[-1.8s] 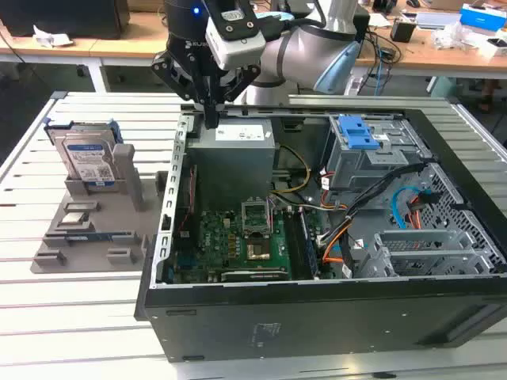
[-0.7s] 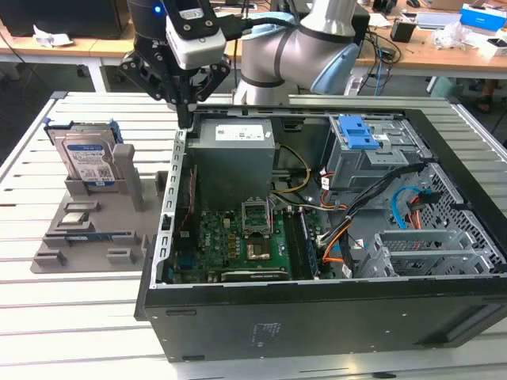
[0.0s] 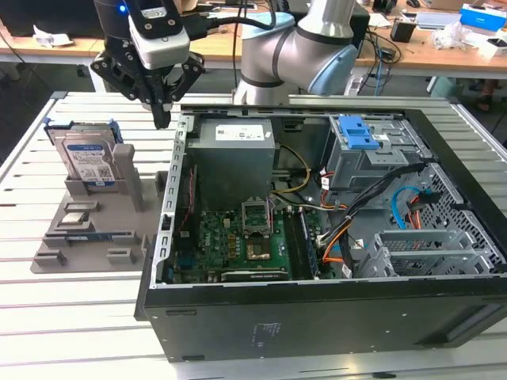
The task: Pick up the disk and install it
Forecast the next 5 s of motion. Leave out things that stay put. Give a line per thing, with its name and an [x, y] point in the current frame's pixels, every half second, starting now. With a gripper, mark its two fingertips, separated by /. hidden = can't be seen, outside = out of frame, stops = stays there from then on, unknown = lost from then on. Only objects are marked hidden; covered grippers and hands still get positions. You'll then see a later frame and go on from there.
black two-finger gripper: [159, 127]/[165, 127] [154, 127]/[159, 127] [144, 128]/[150, 127] [136, 128]/[142, 127] [129, 128]/[134, 127] [122, 128]/[128, 127] [116, 128]/[122, 127] [110, 128]/[116, 127] [104, 128]/[110, 127] [95, 128]/[101, 128] [81, 129]/[86, 128]

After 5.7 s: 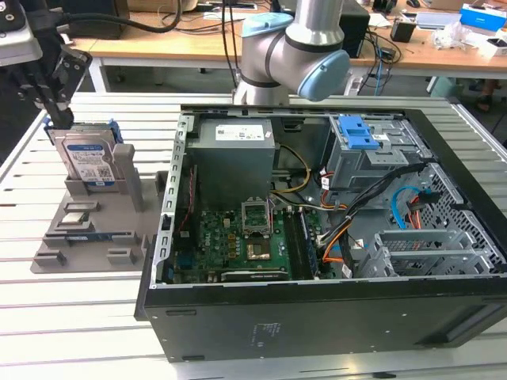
black two-finger gripper: [61, 129]/[67, 128] [49, 126]/[54, 125] [37, 123]/[42, 122] [25, 120]/[30, 120] stops

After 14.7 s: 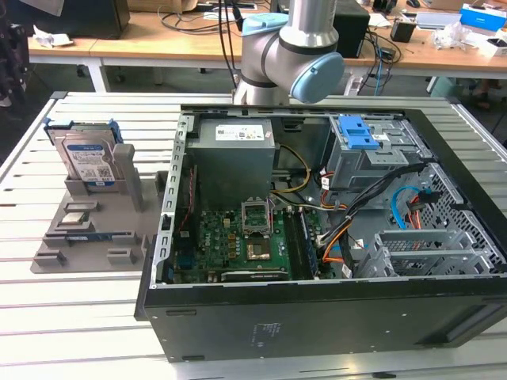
black two-finger gripper: [17, 118]/[25, 107] [14, 119]/[31, 98] [23, 118]/[41, 96] [38, 116]/[52, 99] [45, 120]/[58, 102] [50, 122]/[63, 105] [54, 125]/[67, 107] [58, 127]/[70, 109] [62, 129]/[74, 112] [65, 133]/[77, 116] [68, 139]/[79, 122]

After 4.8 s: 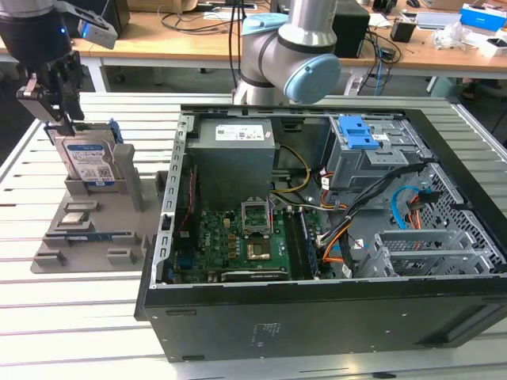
black two-finger gripper: [67, 136]/[78, 120] [70, 142]/[81, 126] [73, 149]/[84, 133] [75, 150]/[85, 135] [77, 150]/[86, 135] [77, 151]/[86, 137] [79, 151]/[85, 141] [79, 151]/[85, 141] [79, 151]/[85, 140] [78, 147]/[84, 137] [77, 144]/[83, 133]

